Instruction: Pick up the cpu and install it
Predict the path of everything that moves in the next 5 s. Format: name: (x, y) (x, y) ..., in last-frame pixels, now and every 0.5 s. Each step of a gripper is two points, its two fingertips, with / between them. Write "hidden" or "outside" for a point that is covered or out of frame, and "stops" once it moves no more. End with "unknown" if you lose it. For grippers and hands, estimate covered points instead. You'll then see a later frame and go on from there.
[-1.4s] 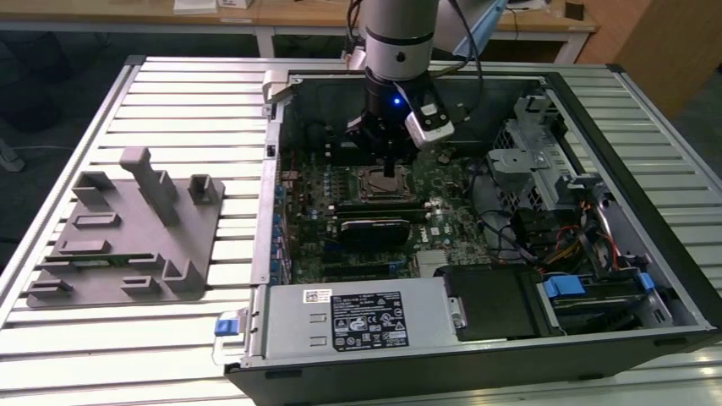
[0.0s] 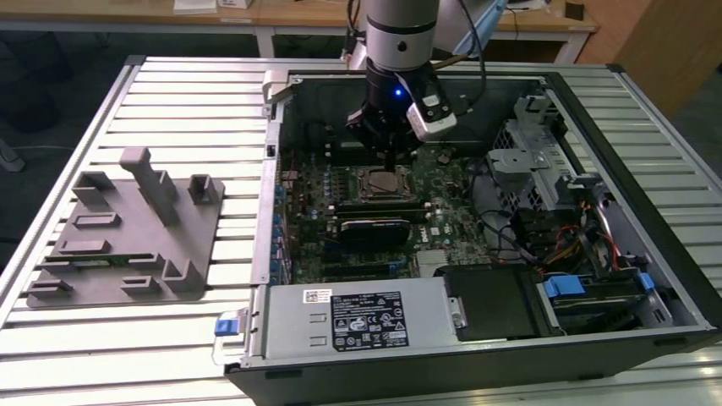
gripper: (388, 168)/(388, 168) (388, 168)/(388, 168) (389, 171)/(388, 171) (389, 174)/(389, 174) (390, 178)/(390, 178) (391, 183)/(390, 183) (391, 187)/(391, 187) (390, 189)/(390, 189) (388, 190)/(388, 190) (384, 191)/(384, 191) (379, 193)/(379, 193)

